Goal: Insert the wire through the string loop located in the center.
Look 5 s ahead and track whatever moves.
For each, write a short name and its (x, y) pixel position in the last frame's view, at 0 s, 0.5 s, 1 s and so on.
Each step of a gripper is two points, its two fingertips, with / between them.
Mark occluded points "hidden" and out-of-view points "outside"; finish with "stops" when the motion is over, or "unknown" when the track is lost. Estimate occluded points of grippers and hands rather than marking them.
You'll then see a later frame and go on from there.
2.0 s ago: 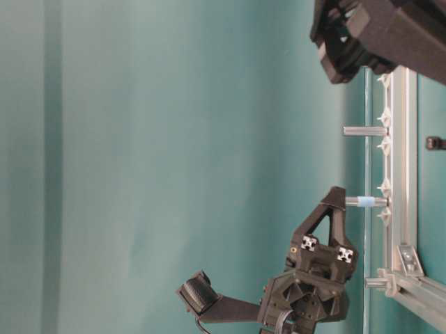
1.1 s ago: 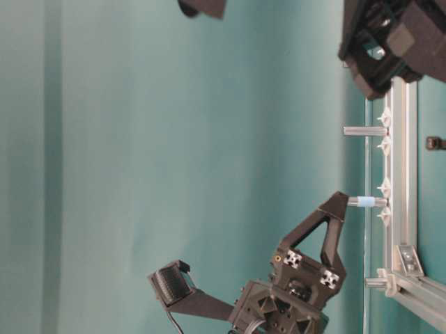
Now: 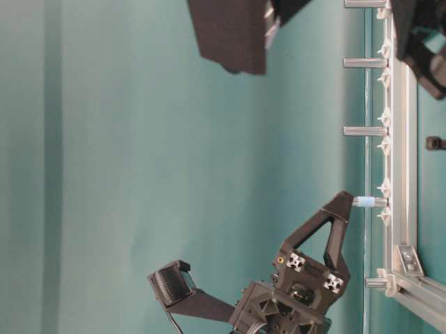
left gripper: (350, 193)/(348, 193) (355, 197)/(354, 196) (356, 197)/(355, 196) (357, 198)/(355, 197) (359, 199)/(358, 198) (359, 199)/(358, 198) (363, 201)/(362, 200) (361, 205)/(360, 204) (362, 207)/(360, 207) (363, 207)/(361, 206) (366, 208)/(365, 207)

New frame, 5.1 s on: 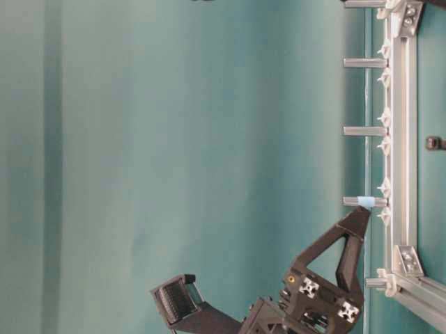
left gripper: (367, 208)/(365, 207) (368, 209)/(366, 209) (370, 208)/(369, 208) (371, 208)/(369, 207) (371, 208)/(369, 207) (371, 209)/(370, 208) (372, 209)/(370, 209) (372, 210)/(371, 209) (401, 215)/(398, 214) (434, 221)/(430, 219) (445, 230)/(445, 228)

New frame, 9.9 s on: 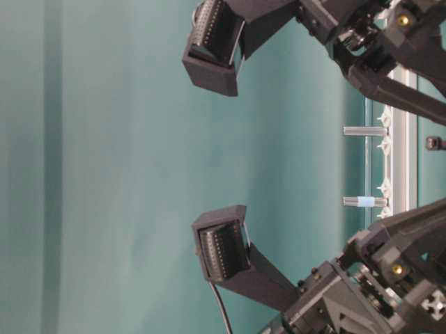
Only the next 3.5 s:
black zip tie loop: (436, 143) (436, 143) (438, 147) (440, 151) (441, 156) (442, 154) (442, 150) (442, 148)

